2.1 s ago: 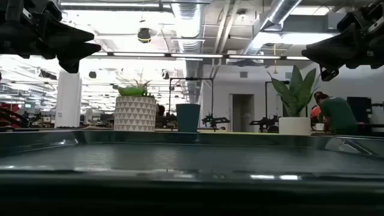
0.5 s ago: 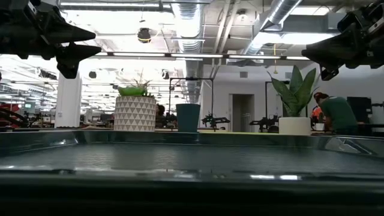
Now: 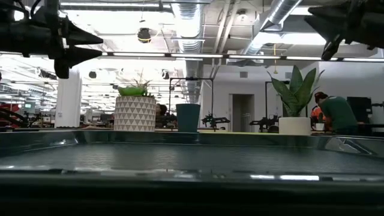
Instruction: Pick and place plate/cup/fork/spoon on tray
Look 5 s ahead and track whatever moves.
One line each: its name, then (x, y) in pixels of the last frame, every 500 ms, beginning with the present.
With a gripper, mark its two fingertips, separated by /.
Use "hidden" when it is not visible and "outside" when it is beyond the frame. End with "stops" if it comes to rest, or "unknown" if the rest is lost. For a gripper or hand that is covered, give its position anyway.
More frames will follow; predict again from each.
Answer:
robot's left gripper: (102, 54)/(103, 43) (93, 62)/(98, 53) (91, 26)/(95, 10) (101, 16)/(111, 7) (104, 56)/(113, 45) (63, 81)/(72, 66) (41, 79)/(55, 63) outside/(6, 86) outside outside outside
robot's right gripper: (310, 8)/(305, 17) (299, 36)/(300, 44) (270, 35)/(279, 42) (225, 63)/(236, 67) (206, 84)/(218, 88) (203, 77)/(214, 83) (218, 76)/(230, 81) (252, 61)/(263, 65) (260, 52)/(274, 56) stops

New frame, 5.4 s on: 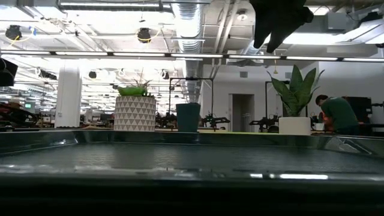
metal spoon with red handle: hidden hidden (7, 130) (23, 102) (43, 67) (69, 77) (96, 98) (97, 83) (112, 102) (122, 99) (113, 116)
robot's left gripper: outside outside outside outside (62, 73)/(62, 72) (119, 74)/(119, 74) (127, 98)/(127, 98) (126, 85)/(126, 85) (130, 103)/(130, 103) (137, 97)/(137, 97) (131, 110)/(131, 110)
robot's right gripper: (256, 49)/(269, 54) (253, 48)/(267, 54) (250, 47)/(264, 53) (251, 47)/(264, 53) (250, 47)/(263, 53) (255, 44)/(267, 51) (268, 32)/(277, 43) (278, 26)/(284, 39) (268, 31)/(279, 43) (271, 34)/(280, 46) (262, 23)/(272, 39)

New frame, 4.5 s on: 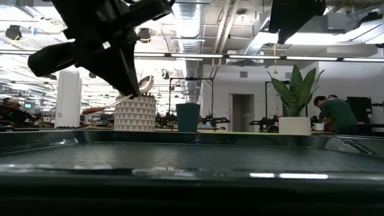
metal spoon with red handle: (122, 99) (113, 116) (106, 94) (109, 89) (113, 78) (122, 73) (128, 74) (132, 79) (137, 86) (118, 87) (58, 113)
robot's left gripper: (137, 97)/(137, 97) (131, 110)/(131, 110) (126, 89)/(126, 89) (130, 83)/(130, 83) (134, 67)/(134, 67) (140, 67)/(140, 67) (147, 68)/(147, 68) (147, 68)/(147, 68) (74, 42)/(87, 33) (26, 24)/(44, 12) (27, 22)/(45, 9)
robot's right gripper: (271, 34)/(280, 46) (262, 23)/(272, 39) (267, 16)/(277, 35) (240, 7)/(253, 29) (194, 28)/(210, 54) (155, 33)/(170, 62) (155, 54)/(165, 71) (159, 60)/(160, 62) (159, 65)/(160, 65) (153, 73)/(153, 73) (93, 92)/(94, 92)

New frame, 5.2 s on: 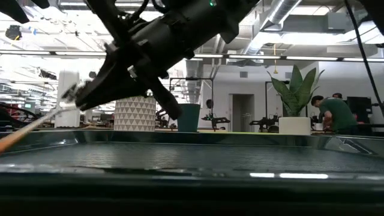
metal spoon with red handle: (35, 124) (92, 139) (132, 143) (129, 137) (117, 127) (95, 133) (89, 140) (103, 142) (111, 150) (120, 153) (125, 152)
robot's right gripper: (84, 101)/(84, 101) (122, 124)/(123, 124) (136, 115)/(136, 115) (132, 100)/(132, 100) (152, 116)/(152, 116) (138, 113)/(138, 113) (131, 121)/(131, 121) (133, 123)/(136, 126) (138, 129)/(144, 133) (144, 136)/(151, 141) (146, 138)/(152, 142)

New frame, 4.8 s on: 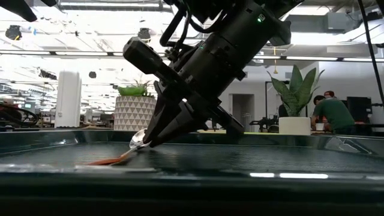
metal spoon with red handle: (123, 154) (128, 150) stops
robot's left gripper: (35, 19)/(52, 6) (35, 20)/(52, 6) (35, 19)/(52, 6) (36, 19)/(52, 6) (31, 28)/(43, 1) outside outside outside outside outside outside
robot's right gripper: (145, 138)/(152, 142) (144, 136)/(150, 140) (149, 133)/(156, 136) (152, 120)/(160, 123) (177, 123)/(180, 125) (169, 112)/(171, 114) (157, 145)/(160, 146) (158, 161)/(160, 162) (151, 168)/(154, 169) (141, 164)/(144, 165) (134, 158)/(137, 159)

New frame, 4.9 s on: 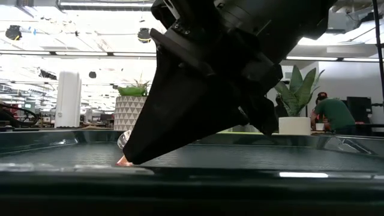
metal spoon with red handle: (129, 149) (129, 149) (129, 149) (129, 149) (129, 149) (126, 150) (120, 152) (118, 152) stops
robot's right gripper: (131, 156)/(134, 157) (129, 153)/(132, 154) (138, 154)/(141, 155) (139, 152)/(142, 153) (149, 151)/(152, 152) (144, 173)/(147, 174) (117, 165)/(121, 166) (121, 167)/(125, 168) (101, 157)/(106, 159) (100, 154)/(104, 155) (162, 118)/(167, 121)

